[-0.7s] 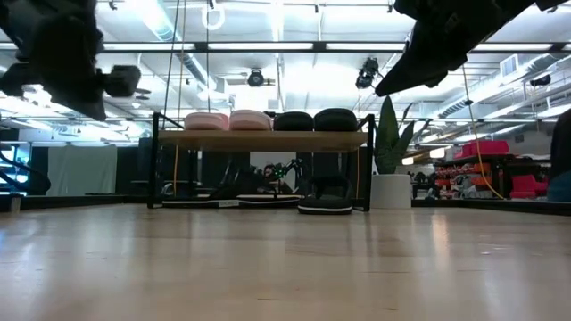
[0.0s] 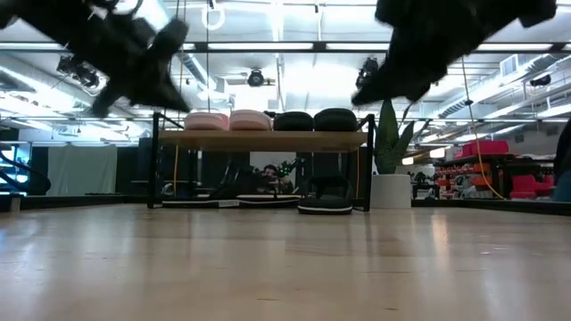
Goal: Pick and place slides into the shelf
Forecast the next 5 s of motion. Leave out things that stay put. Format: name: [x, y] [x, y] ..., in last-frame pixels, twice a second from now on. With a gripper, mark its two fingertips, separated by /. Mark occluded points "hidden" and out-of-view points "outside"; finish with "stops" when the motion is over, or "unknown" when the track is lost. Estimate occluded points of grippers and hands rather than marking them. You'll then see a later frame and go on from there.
robot's left gripper: [188, 113]/[188, 112] [202, 25]/[202, 24] outside outside outside stops
robot's right gripper: [353, 96]/[353, 100] [427, 74]/[424, 79] outside outside outside outside outside/[563, 11] outside/[567, 57] stops

